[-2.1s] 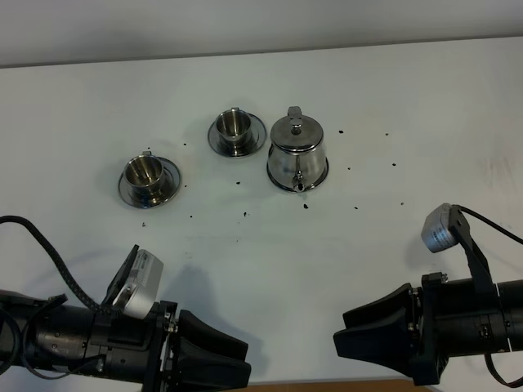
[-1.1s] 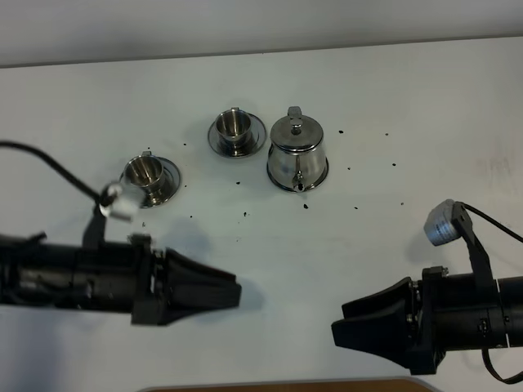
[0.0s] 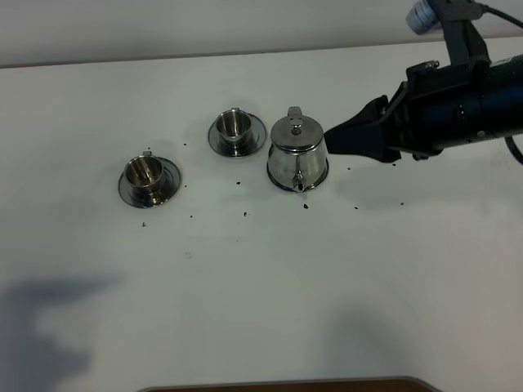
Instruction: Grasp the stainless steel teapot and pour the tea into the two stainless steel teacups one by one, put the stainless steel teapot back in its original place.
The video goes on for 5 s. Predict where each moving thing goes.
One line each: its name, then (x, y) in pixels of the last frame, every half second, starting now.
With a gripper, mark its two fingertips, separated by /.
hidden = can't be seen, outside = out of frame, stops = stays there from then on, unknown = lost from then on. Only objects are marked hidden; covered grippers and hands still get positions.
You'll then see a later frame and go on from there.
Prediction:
right gripper: (327, 145)/(325, 136) (332, 110)/(330, 101) (333, 84)/(332, 74) (337, 29)/(336, 19) (321, 25)/(318, 14) (293, 64)/(308, 51) (276, 79)/(313, 64) (278, 76)/(315, 60) (277, 97)/(312, 80) (279, 111)/(313, 93) (282, 115)/(315, 97)

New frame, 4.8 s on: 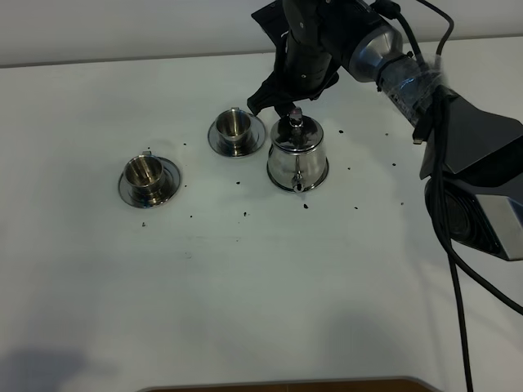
right gripper: (282, 116)/(315, 98) (282, 114)/(315, 96) (283, 112)/(316, 94) (289, 110)/(322, 92) (303, 109)/(335, 92) (313, 108)/(345, 93) (324, 110)/(356, 92) (309, 103)/(341, 86) (309, 104)/(340, 86) (312, 107)/(343, 88) (320, 108)/(351, 89)

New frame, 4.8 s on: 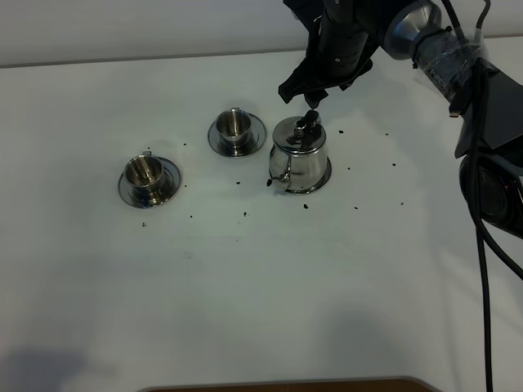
right gripper: (313, 108)/(344, 89) (328, 109)/(359, 89) (320, 111)/(351, 90) (312, 115)/(341, 94) (307, 118)/(336, 98) (315, 118)/(344, 98) (323, 118)/(353, 97) (335, 133)/(365, 113) (346, 116)/(376, 92) (332, 122)/(362, 100) (319, 129)/(347, 108)

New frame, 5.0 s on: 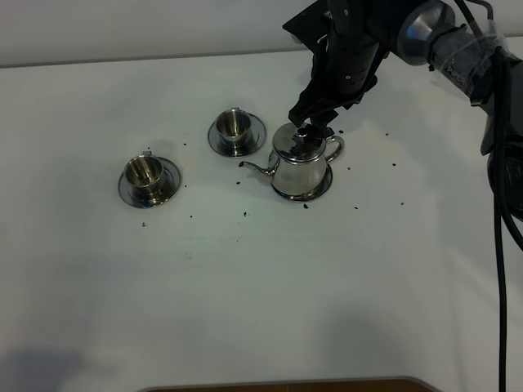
right gripper: (319, 129)/(347, 108) (327, 136)/(357, 115) (333, 142)/(363, 122) (341, 152)/(373, 134) (345, 163)/(377, 145) (346, 182)/(378, 165) (343, 188)/(376, 171) (338, 189)/(373, 174) (333, 191)/(370, 176) (307, 189)/(349, 174) (284, 181)/(328, 165)

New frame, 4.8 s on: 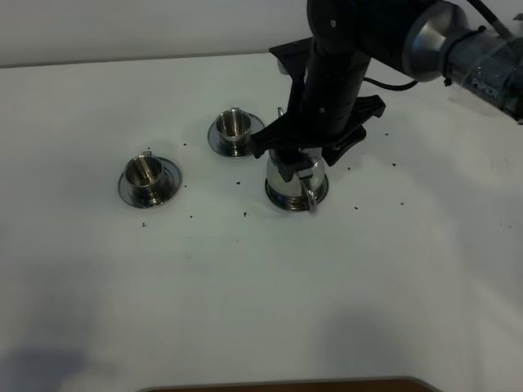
stainless steel teapot: (295, 165) (295, 165) (295, 165) (295, 165) (295, 165) (295, 165) (297, 164) (298, 162) (302, 162) (305, 160) (301, 144)
right gripper: (286, 180)/(330, 165) (280, 182)/(324, 166) (292, 189)/(335, 172) (291, 192)/(337, 181) (291, 194)/(338, 189) (289, 194)/(338, 192) (298, 194)/(335, 193) (314, 201)/(329, 196) (319, 198)/(332, 193) (323, 194)/(336, 188) (324, 176)/(335, 169)

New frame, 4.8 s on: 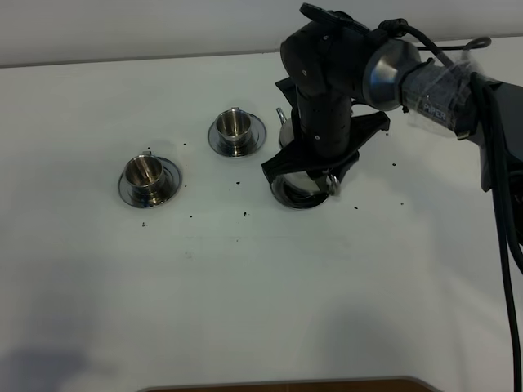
stainless steel teapot: (306, 155) (295, 127) (284, 98) (285, 96) (287, 99) (287, 98) (287, 95) (286, 93) (286, 90) (284, 87) (285, 85)
right gripper: (324, 189)/(337, 183) (324, 156)/(334, 149) (324, 122)/(331, 114) (328, 114)/(331, 106) (330, 111)/(332, 101) (329, 102)/(330, 92) (329, 91)/(328, 82) (328, 82)/(326, 73) (326, 73)/(324, 64) (324, 63)/(322, 54) (325, 57)/(322, 48)

